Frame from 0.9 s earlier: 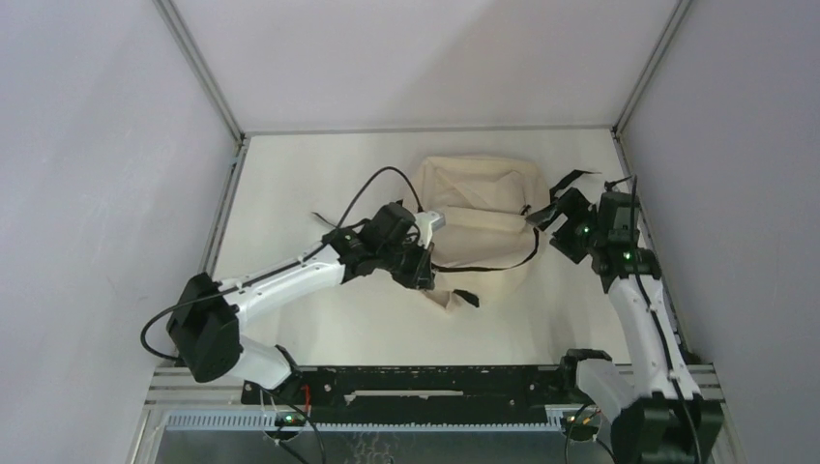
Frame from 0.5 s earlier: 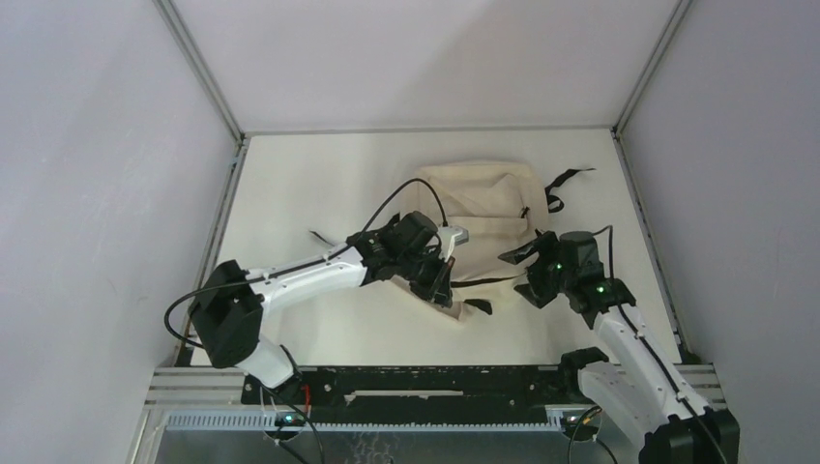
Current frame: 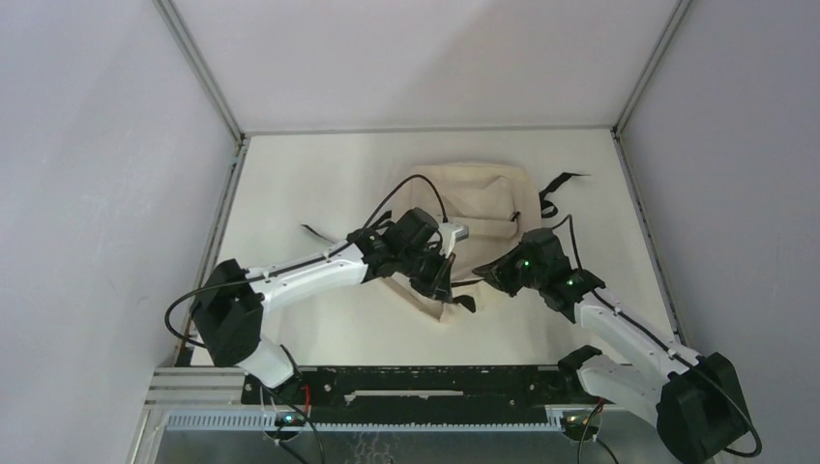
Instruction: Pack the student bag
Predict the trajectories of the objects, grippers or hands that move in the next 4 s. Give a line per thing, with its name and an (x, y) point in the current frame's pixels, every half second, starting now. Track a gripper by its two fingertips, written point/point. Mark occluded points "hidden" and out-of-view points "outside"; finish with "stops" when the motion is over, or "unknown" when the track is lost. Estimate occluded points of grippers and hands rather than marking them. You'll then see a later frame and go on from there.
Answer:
beige backpack with black straps: (468, 236) (504, 240) (505, 240) (505, 240) (504, 241) (504, 244) (502, 246) (502, 247) (499, 234)
robot's left gripper: (451, 300)/(451, 300) (449, 273)/(449, 273) (446, 278)/(446, 278) (446, 277)/(446, 277) (446, 276)/(446, 276) (442, 260)/(442, 260) (430, 242)/(430, 242) (433, 225)/(433, 225) (395, 175)/(424, 168)
robot's right gripper: (477, 271)/(477, 271) (542, 271)/(542, 271) (526, 252)/(543, 263) (455, 286)/(480, 266) (471, 279)/(474, 275) (477, 282)/(477, 282) (484, 282)/(484, 282) (484, 283)/(484, 283) (454, 252)/(474, 240)

